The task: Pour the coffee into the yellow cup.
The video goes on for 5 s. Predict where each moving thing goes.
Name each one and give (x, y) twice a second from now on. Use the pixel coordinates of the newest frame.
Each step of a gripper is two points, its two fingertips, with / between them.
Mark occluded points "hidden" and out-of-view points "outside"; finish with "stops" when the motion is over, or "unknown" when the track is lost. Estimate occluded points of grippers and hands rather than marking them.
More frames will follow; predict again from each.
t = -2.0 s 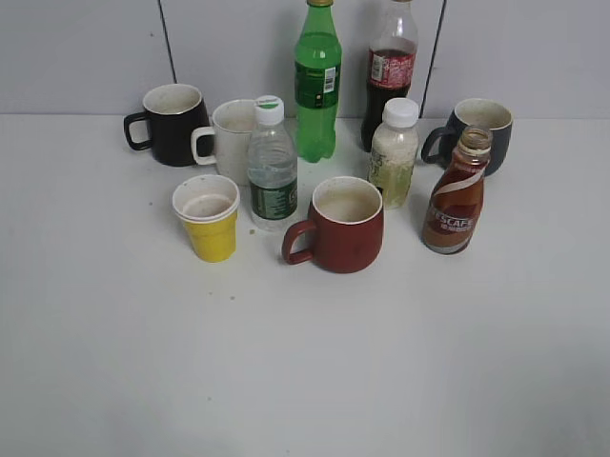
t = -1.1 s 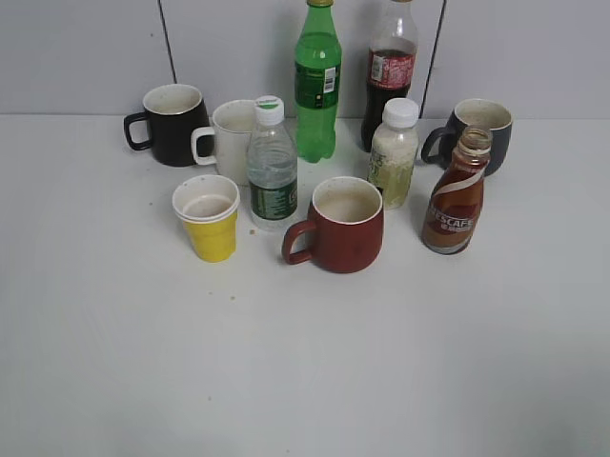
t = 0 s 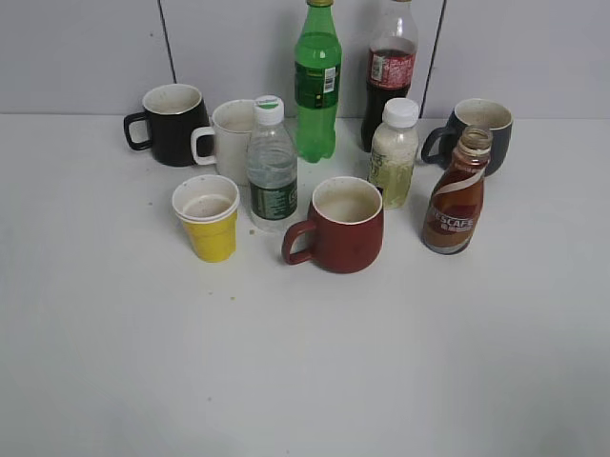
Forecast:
yellow paper cup: (207, 218) (207, 218) (207, 218) (207, 218) (207, 218) (210, 217) (221, 211) (215, 208) (208, 209) (212, 213) (227, 217)
brown Nescafe coffee bottle: (457, 194) (457, 194) (457, 194) (457, 194) (457, 194) (457, 194) (457, 194) (457, 194) (458, 193) (456, 189) (444, 178)
robot's left gripper: outside outside outside/(10, 98) (87, 172)/(116, 183) (133, 225)/(170, 250) (177, 220)/(206, 246) (224, 211)/(250, 237) (229, 209)/(247, 226) (218, 209)/(235, 226) (222, 212)/(239, 231) (244, 218)/(259, 238)
robot's right gripper: outside outside (602, 91)/outside (485, 133)/(538, 117) (458, 218)/(504, 204) (451, 250)/(495, 235) (449, 244)/(493, 230) (433, 239)/(481, 225) (430, 215)/(482, 208) (423, 215)/(462, 210) (415, 202)/(454, 188)

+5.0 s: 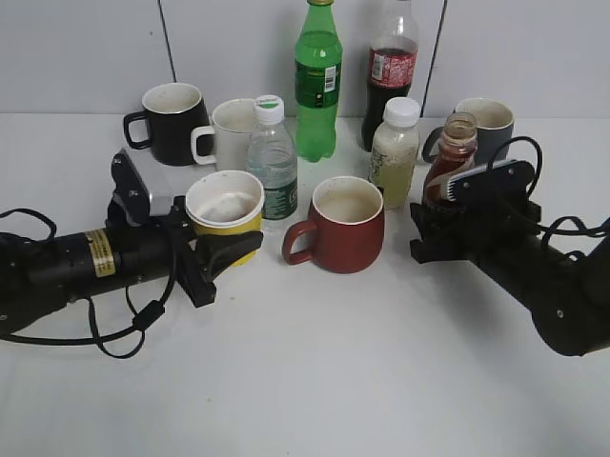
yellow paper cup: (226, 217) (234, 210) (244, 214) (255, 226) (266, 237) (272, 248) (273, 250) (273, 259) stops
brown Nescafe coffee bottle: (448, 182) (402, 134) (374, 119) (359, 128) (344, 138) (335, 143) (332, 146) stops
robot's left gripper: (242, 217)/(257, 237) (247, 216)/(262, 235) (266, 220)/(279, 241) (295, 241)/(308, 265) (300, 255)/(309, 282) (292, 254)/(301, 282) (292, 253)/(301, 281) (292, 259)/(300, 288) (293, 266)/(300, 296) stops
robot's right gripper: (417, 208)/(456, 195) (390, 142)/(428, 113) (339, 155)/(364, 111) (343, 156)/(355, 108) (345, 151)/(352, 103) (345, 145)/(350, 96) (341, 143)/(344, 95) (340, 142)/(341, 94) (340, 141)/(341, 93) stops

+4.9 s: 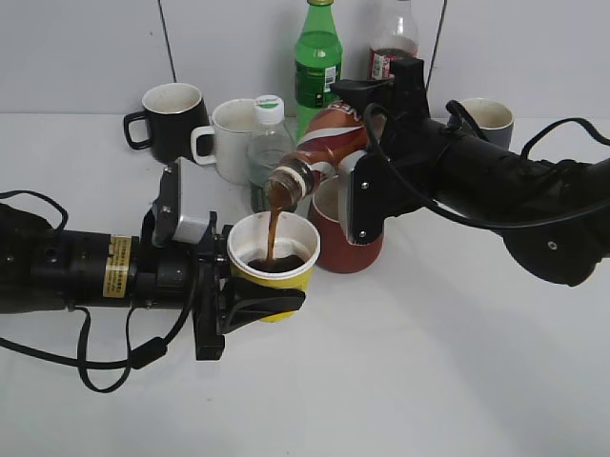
yellow paper cup: (273, 264) (272, 261) (257, 213) (192, 192) (174, 190) (185, 201) stops
brown Nescafe coffee bottle: (330, 147) (332, 135) (351, 110) (424, 107) (483, 156) (477, 175) (475, 170) (470, 163) (465, 178) (462, 189) (461, 190)
robot's left gripper: (293, 267)/(300, 296) (293, 266)/(300, 295) (279, 216)/(292, 237) (208, 197)/(224, 212) (187, 194)/(206, 206) (198, 202)/(216, 213) (200, 208)/(222, 223) (191, 211)/(220, 230) (171, 220)/(203, 236) (152, 232)/(186, 246) (118, 232)/(158, 244)
robot's right gripper: (340, 136)/(340, 89) (337, 137)/(344, 88) (336, 130)/(364, 86) (394, 155)/(437, 139) (446, 193)/(489, 185) (442, 211)/(484, 202) (442, 210)/(484, 201) (430, 200)/(470, 192) (427, 216)/(466, 210) (431, 218)/(480, 212) (448, 257)/(496, 251)

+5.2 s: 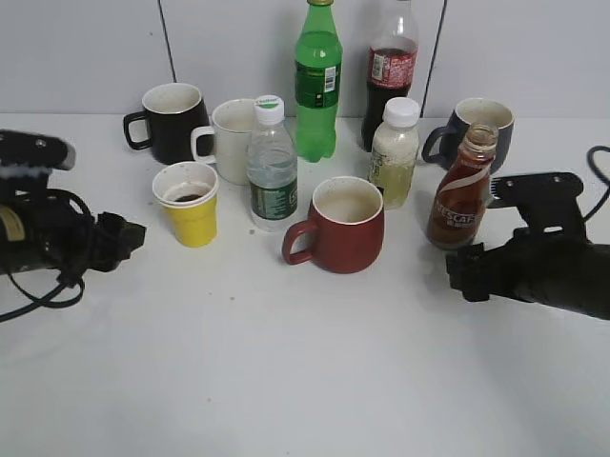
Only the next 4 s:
robot's left gripper: (98, 227)/(141, 234) outside/(56, 222) outside stops
robot's right gripper: (455, 264)/(505, 258) (509, 259)/(570, 251) outside outside stops

